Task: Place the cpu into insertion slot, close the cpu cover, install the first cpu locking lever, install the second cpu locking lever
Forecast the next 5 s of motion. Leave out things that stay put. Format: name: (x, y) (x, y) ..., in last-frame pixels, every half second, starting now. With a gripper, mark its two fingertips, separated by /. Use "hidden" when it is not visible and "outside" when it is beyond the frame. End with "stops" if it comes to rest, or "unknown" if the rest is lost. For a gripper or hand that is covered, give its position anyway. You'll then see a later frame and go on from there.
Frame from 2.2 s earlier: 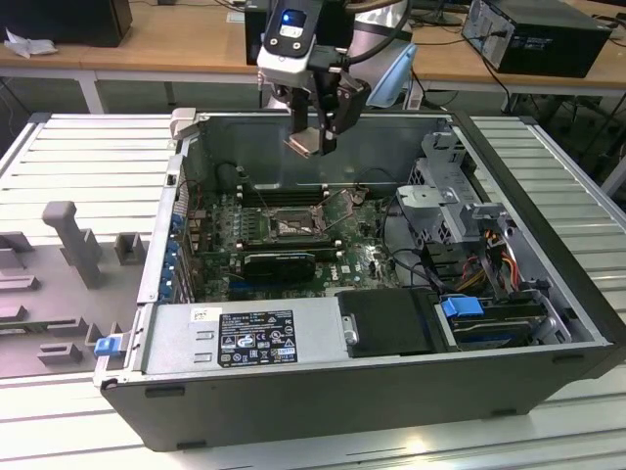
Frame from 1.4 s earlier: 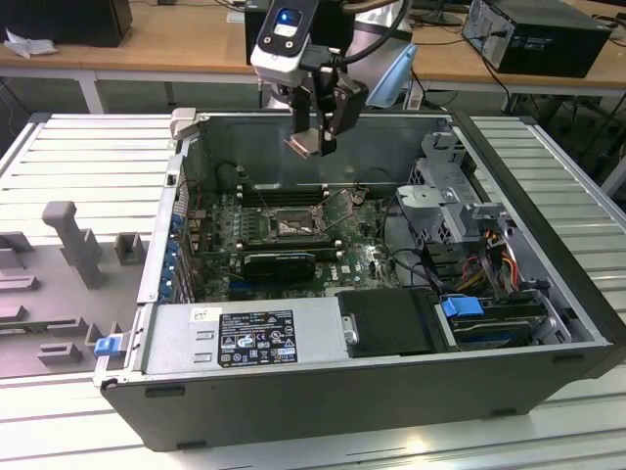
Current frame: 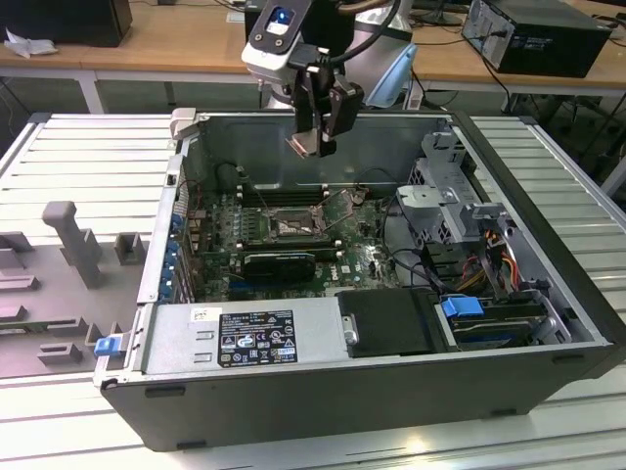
silver cpu chip: (310, 144) (311, 145) (312, 146) (313, 147) (313, 148) (313, 148) (314, 149) (314, 150) (314, 153) (313, 157) (312, 162)
gripper: (325, 155)/(306, 135) (324, 156)/(308, 136) (322, 158)/(311, 138) (322, 159)/(312, 138) (321, 160)/(313, 139) (321, 161)/(314, 139) (320, 161)/(314, 140) (320, 162)/(315, 140) (319, 166)/(315, 145) (319, 172)/(314, 151) (318, 175)/(314, 153)

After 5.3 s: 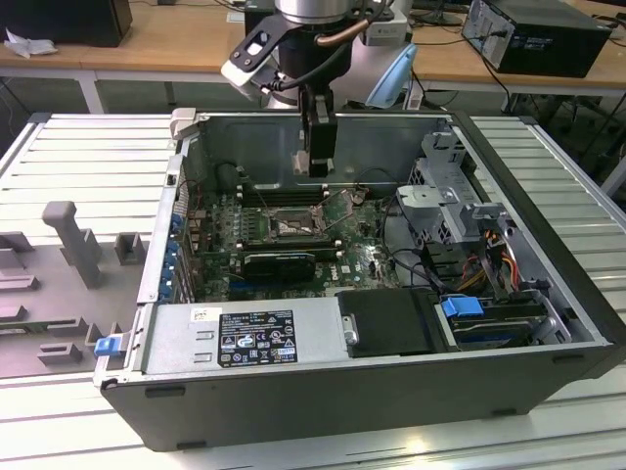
silver cpu chip: (312, 164) (312, 166) (312, 168) (312, 169) (311, 172) (311, 174) (310, 176) (310, 177) (309, 179) (308, 181) (307, 184)
gripper: (318, 176)/(314, 155) (318, 178)/(313, 157) (318, 180)/(313, 159) (317, 182)/(313, 161) (317, 184)/(312, 163) (316, 187)/(312, 166) (315, 189)/(311, 167) (315, 191)/(311, 169) (315, 192)/(310, 170) stops

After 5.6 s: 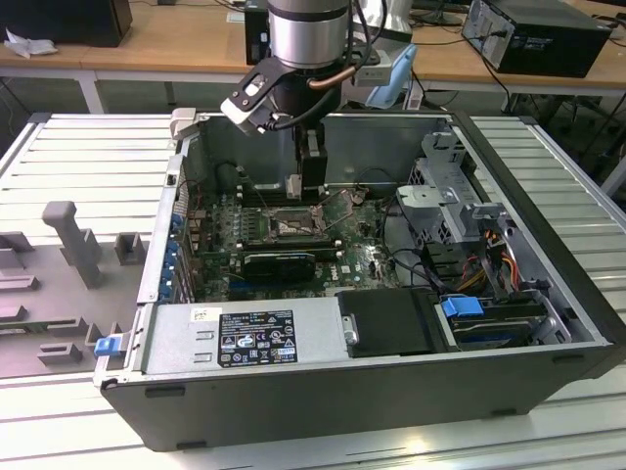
silver cpu chip: (306, 187) (305, 189) (305, 193) (305, 198) (304, 202) (302, 206) (300, 211) (298, 214) (296, 215) stops
gripper: (310, 200)/(306, 179) (309, 203)/(306, 181) (309, 204)/(305, 183) (309, 211)/(305, 190) (308, 215)/(303, 195) (306, 220)/(302, 200) (300, 225)/(296, 205) (300, 227)/(296, 207) (298, 228)/(296, 208) stops

